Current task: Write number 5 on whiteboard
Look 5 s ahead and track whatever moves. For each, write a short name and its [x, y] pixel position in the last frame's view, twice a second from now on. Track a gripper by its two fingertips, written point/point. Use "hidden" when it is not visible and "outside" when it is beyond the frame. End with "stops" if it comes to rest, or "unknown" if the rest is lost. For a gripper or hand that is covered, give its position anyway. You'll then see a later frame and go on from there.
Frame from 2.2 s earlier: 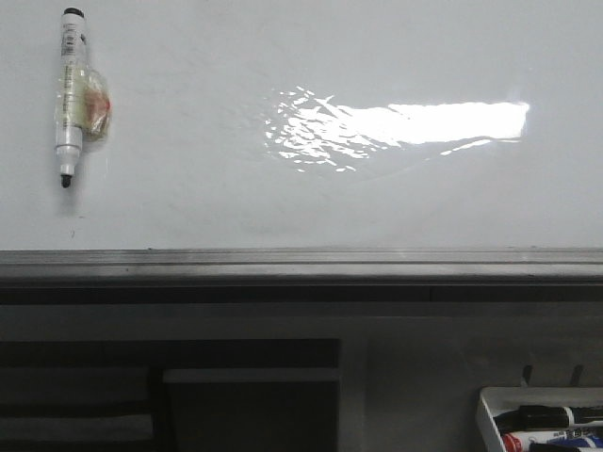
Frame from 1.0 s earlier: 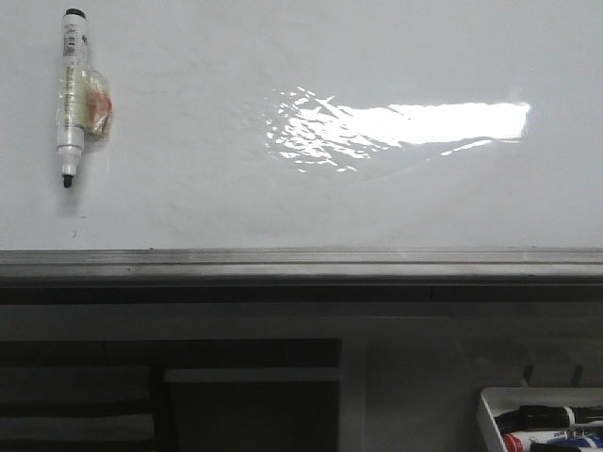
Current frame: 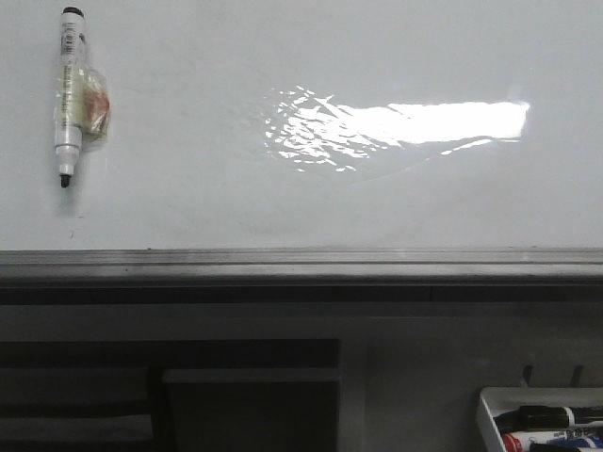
white marker with taped red magnet: [75, 98] [75, 98] [75, 98] [77, 98] [85, 96] [93, 95] [180, 73] [209, 62] [217, 58] [213, 61] [222, 53]
robot's left gripper: outside outside outside [13, 81]/[65, 68] [89, 130]/[141, 121] [121, 136]/[133, 134] [185, 101]/[190, 119] [227, 85]/[232, 107] [229, 85]/[233, 107] [228, 97]/[232, 119] [207, 40]/[228, 90]
robot's right gripper: outside outside outside outside outside outside outside [419, 146]/[444, 124] [314, 86]/[353, 71] [301, 121]/[319, 112] [292, 101]/[310, 93]

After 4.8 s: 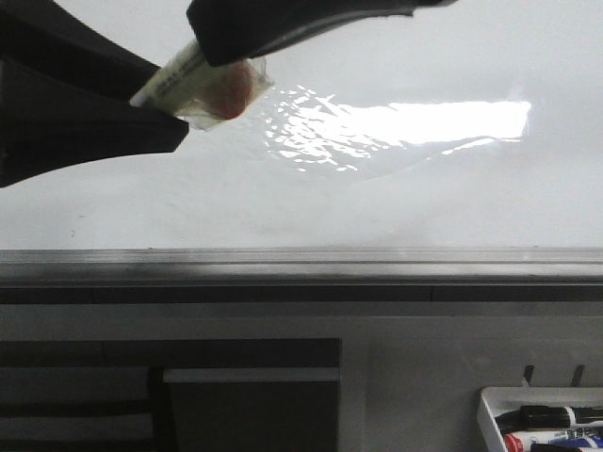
white marker with taped red magnet: [211, 61] [239, 41] [230, 0] [248, 31] [281, 96] [271, 61] [250, 0] [257, 3] [309, 0] [235, 7] [199, 51]
robot's left gripper: [226, 90]/[232, 119] [153, 14]/[184, 52] [50, 3]/[82, 31] [21, 5]/[54, 27] [17, 2]/[50, 23] [17, 1]/[50, 22] [17, 1]/[50, 22] [17, 1]/[50, 22] outside/[52, 21] [120, 40]/[148, 78] [177, 61]/[201, 106]
robot's right gripper: [301, 120]/[318, 111] [321, 77]/[338, 74] outside [310, 53]/[325, 52] [355, 108]/[369, 105] [247, 90]/[264, 89] [316, 4]/[331, 5] [327, 21]/[341, 22] [380, 5]/[394, 6] [307, 20]/[324, 20] [273, 78]/[292, 75]

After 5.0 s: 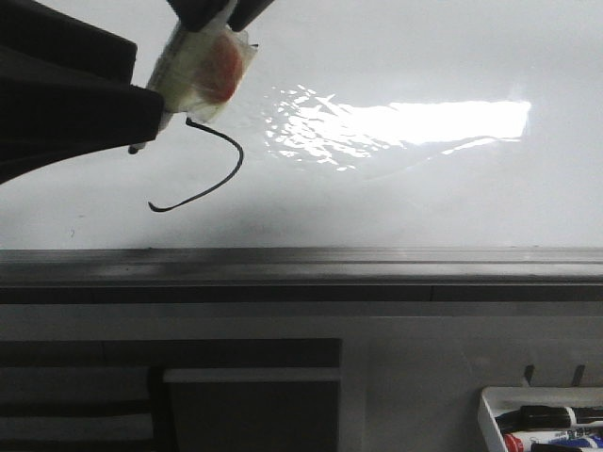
white marker with taped red magnet: [199, 51] [191, 53] [184, 56] [151, 68] [101, 87] [70, 100] [67, 104] [63, 108] stops
robot's left gripper: [177, 61]/[201, 106] [187, 84]/[203, 124] [194, 102]/[200, 119] [181, 95]/[189, 106] [91, 134]/[103, 129] [108, 135]/[121, 130] [77, 115]/[114, 97] outside outside stops
robot's right gripper: [273, 78]/[292, 75] [256, 80]/[277, 80] [255, 83]/[276, 83] outside outside outside outside outside outside stops

